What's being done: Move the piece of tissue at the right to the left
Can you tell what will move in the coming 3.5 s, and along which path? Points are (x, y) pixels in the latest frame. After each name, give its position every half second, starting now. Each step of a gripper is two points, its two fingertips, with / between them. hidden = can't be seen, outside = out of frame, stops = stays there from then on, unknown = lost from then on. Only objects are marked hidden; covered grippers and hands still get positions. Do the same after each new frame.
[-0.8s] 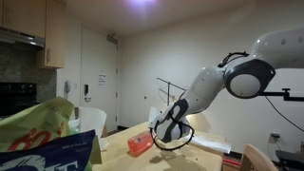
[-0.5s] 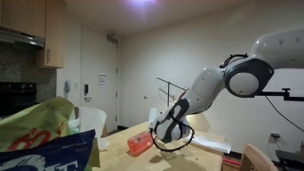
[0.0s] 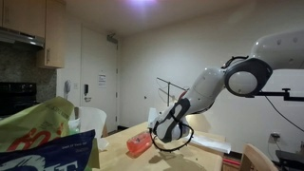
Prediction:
gripper: (152, 130)/(152, 130) (151, 127)/(151, 127) (155, 123)/(155, 123) (159, 127)/(159, 127) (155, 130)/(155, 130) (150, 128)/(150, 127) (150, 119)/(150, 119) (154, 89)/(154, 89)

